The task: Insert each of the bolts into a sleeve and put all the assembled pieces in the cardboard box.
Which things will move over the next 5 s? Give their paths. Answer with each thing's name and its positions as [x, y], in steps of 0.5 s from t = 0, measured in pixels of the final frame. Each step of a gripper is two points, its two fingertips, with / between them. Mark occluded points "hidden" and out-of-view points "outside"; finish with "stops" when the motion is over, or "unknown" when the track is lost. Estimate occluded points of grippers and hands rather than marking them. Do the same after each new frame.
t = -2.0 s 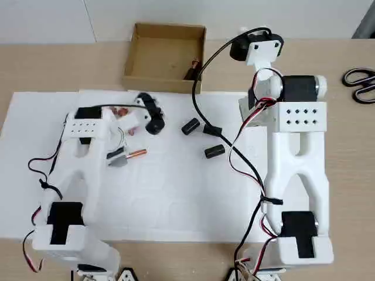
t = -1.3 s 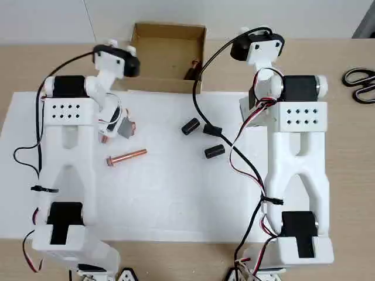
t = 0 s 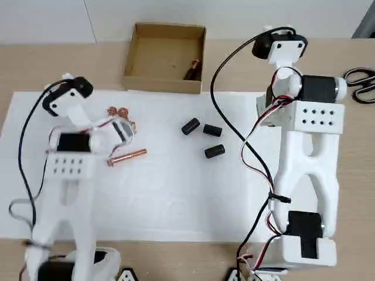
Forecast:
copper bolt: [127, 157] [127, 157] [127, 157] [127, 162] [125, 169] [115, 174] [107, 179] [102, 178] [107, 177] [112, 166] [116, 164]
left gripper: [116, 148]/[132, 133] [105, 157]/[127, 135] [107, 167]/[125, 143] [112, 170]/[124, 154] [113, 170]/[118, 164] [109, 170]/[116, 169] [104, 175]/[111, 175] [97, 175]/[104, 175] [103, 173]/[110, 173] [108, 161]/[116, 162] [113, 158]/[121, 159]

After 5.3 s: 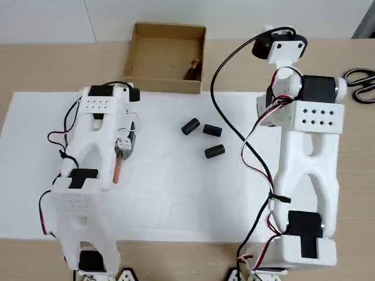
copper bolt: [118, 165] [116, 158] [109, 135] [95, 108] [141, 102] [173, 115] [187, 130] [190, 138] [191, 139] [192, 141] [188, 148]
black sleeve: hidden hidden [291, 93] [279, 123] [220, 152] [204, 158] [198, 162] [197, 164] [197, 165] [196, 166] hidden
left gripper: [116, 158]/[124, 160] [114, 149]/[121, 151] [106, 123]/[115, 124] [89, 110]/[103, 110] [134, 103]/[149, 101] [163, 109]/[177, 106] [177, 120]/[191, 117] [182, 128]/[195, 126] [183, 131]/[196, 130] [184, 134]/[197, 134] [181, 144]/[194, 145]
right gripper: [265, 115]/[277, 111] [269, 111]/[282, 108] [283, 101]/[298, 98] [273, 128]/[288, 122] [214, 155]/[227, 149] [197, 163]/[211, 156] [191, 168]/[205, 160] [190, 169]/[203, 162] stops

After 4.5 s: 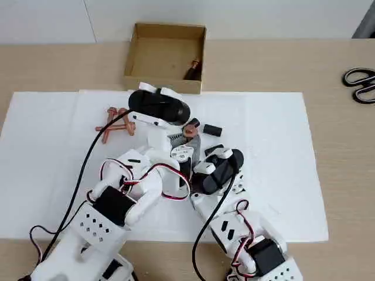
copper bolt: [192, 141] [188, 148] [188, 151] [189, 155] [192, 158] [198, 156] [209, 147] [213, 117] hidden hidden hidden
black sleeve: [196, 166] hidden hidden hidden hidden [199, 162] [208, 156] [212, 128] hidden hidden hidden
left gripper: [185, 135]/[197, 134] [181, 144]/[194, 145] [181, 148]/[194, 148] [181, 154]/[194, 156] [178, 159]/[191, 163] [151, 157]/[167, 160] [90, 144]/[113, 141] [67, 142]/[88, 140] [73, 148]/[92, 148] [75, 151]/[94, 152] [75, 152]/[94, 153]
right gripper: [190, 170]/[203, 163] [189, 170]/[202, 163] [188, 170]/[201, 163] [189, 170]/[202, 163] [189, 170]/[202, 163] [193, 166]/[206, 159] [202, 157]/[216, 152] [200, 111]/[213, 107] [181, 46]/[193, 42] [170, 52]/[181, 48] [168, 62]/[184, 57]

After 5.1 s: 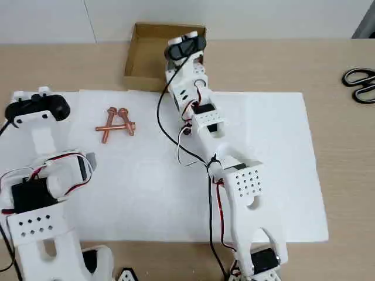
right gripper: [168, 63]/[185, 57] [181, 68]/[198, 63] [194, 74]/[211, 69] [206, 79]/[223, 74] [206, 118]/[223, 112] [204, 139]/[219, 129] [208, 148]/[218, 134] [212, 155]/[219, 138] [213, 157]/[217, 141] [214, 158]/[213, 143] [211, 160]/[210, 144]

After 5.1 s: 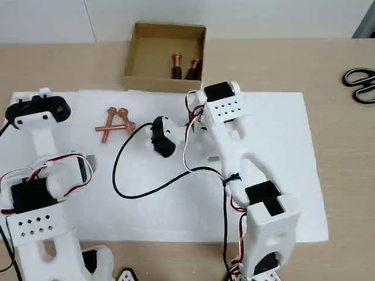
black sleeve: hidden [214, 151] [214, 150] [218, 146] [224, 130] [236, 130] [250, 136] [255, 136] stops
left gripper: [76, 153]/[95, 155] [76, 153]/[95, 155] [76, 153]/[95, 155] [76, 153]/[95, 155] [77, 154]/[97, 156] [89, 133]/[110, 135] [108, 115]/[128, 116] [118, 115]/[132, 115] [122, 118]/[131, 118] [127, 119]/[134, 120] [127, 119]/[134, 120]
right gripper: [210, 160]/[209, 144] [215, 157]/[212, 145] [216, 156]/[213, 145] [219, 150]/[217, 140] [224, 134]/[222, 124] [234, 133]/[235, 123] [247, 139]/[249, 129] [251, 139]/[254, 130] stops

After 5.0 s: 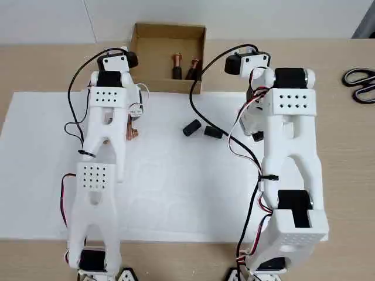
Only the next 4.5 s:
copper bolt: [129, 125] [134, 115] hidden hidden hidden hidden hidden [143, 103] [182, 105] [191, 103]
black sleeve: [255, 136] [258, 136] [265, 139] [275, 142] [285, 146] [262, 147] [238, 148] [216, 150] [211, 153] [208, 155]
left gripper: [127, 119]/[134, 120] [131, 108]/[138, 108] [128, 101]/[136, 101] [121, 97]/[131, 97] [114, 94]/[126, 94] [118, 98]/[131, 98] [122, 102]/[136, 103] [136, 106]/[151, 106] [176, 107]/[189, 107] [184, 104]/[197, 105]
right gripper: [251, 139]/[254, 130] [254, 139]/[257, 130] [260, 140]/[266, 132] [268, 141]/[279, 136] [277, 143]/[292, 140] [253, 146]/[269, 143] [230, 150]/[245, 145] [208, 154]/[223, 148] [203, 157]/[218, 150] [199, 158]/[216, 152]

